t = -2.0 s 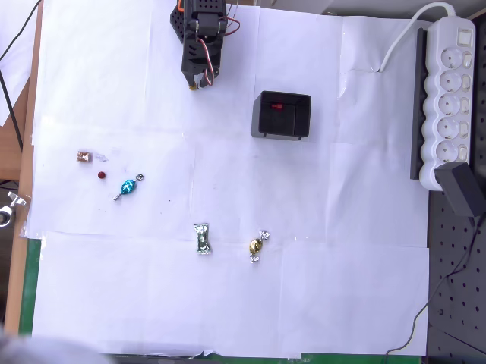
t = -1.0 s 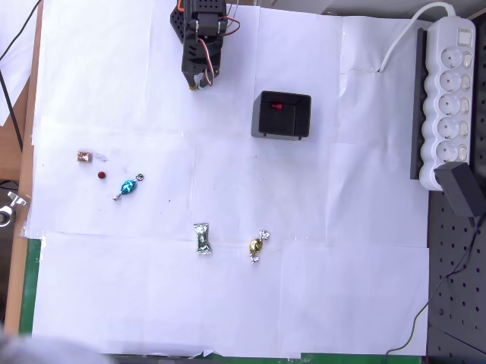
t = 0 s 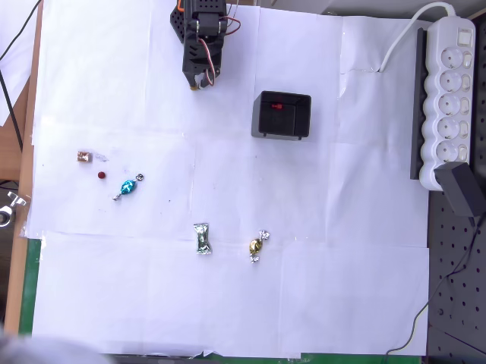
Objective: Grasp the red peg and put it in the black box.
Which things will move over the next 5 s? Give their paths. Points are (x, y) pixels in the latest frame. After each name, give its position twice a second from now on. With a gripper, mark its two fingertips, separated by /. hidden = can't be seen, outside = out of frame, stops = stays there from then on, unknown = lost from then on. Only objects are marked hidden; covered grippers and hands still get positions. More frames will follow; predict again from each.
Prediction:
black gripper: (194, 88)/(202, 86) (195, 94)/(203, 93) (185, 137)/(192, 137) (168, 131)/(175, 133) (156, 143)/(163, 146) (141, 149)/(147, 151) (128, 152)/(134, 155) (123, 157)/(129, 161) (116, 161)/(122, 166) (110, 161)/(118, 168) (109, 162)/(121, 172)

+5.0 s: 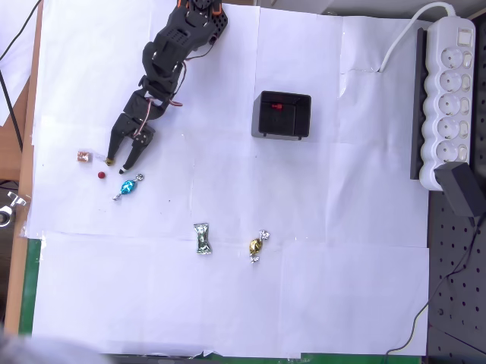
black gripper: (109, 162)/(121, 172) (108, 163)/(121, 174) (107, 163)/(121, 174) (99, 162)/(112, 174) (98, 163)/(112, 175) (95, 166)/(108, 178) (93, 168)/(107, 179) (93, 168)/(107, 180) (93, 168)/(107, 180) (91, 171)/(106, 182) (90, 172)/(104, 184)

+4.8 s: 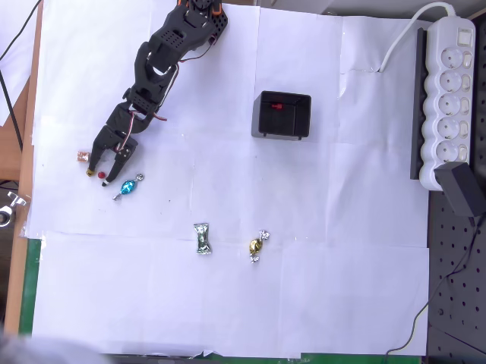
red peg: (101, 175) (101, 175) (101, 175) (100, 175) (98, 174) (103, 171) (123, 156) (164, 139) (218, 134) (266, 131) (289, 117)
black gripper: (90, 173)/(103, 185) (91, 171)/(105, 184) (92, 171)/(105, 183) (92, 171)/(104, 181) (92, 171)/(101, 178) (98, 168)/(107, 176) (118, 153)/(128, 160) (160, 137)/(169, 142) (213, 132)/(222, 135) (260, 130)/(271, 131) (284, 115)/(302, 115)

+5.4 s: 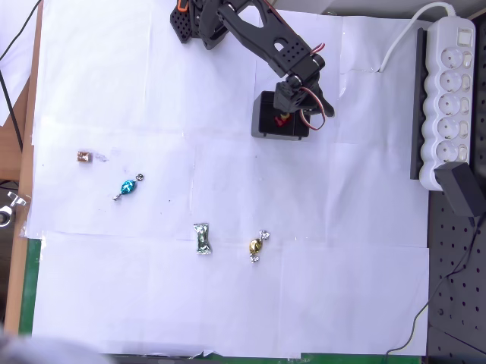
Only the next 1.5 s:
black gripper: (285, 116)/(331, 115) (250, 115)/(282, 115) (215, 114)/(233, 115) (187, 113)/(194, 115)

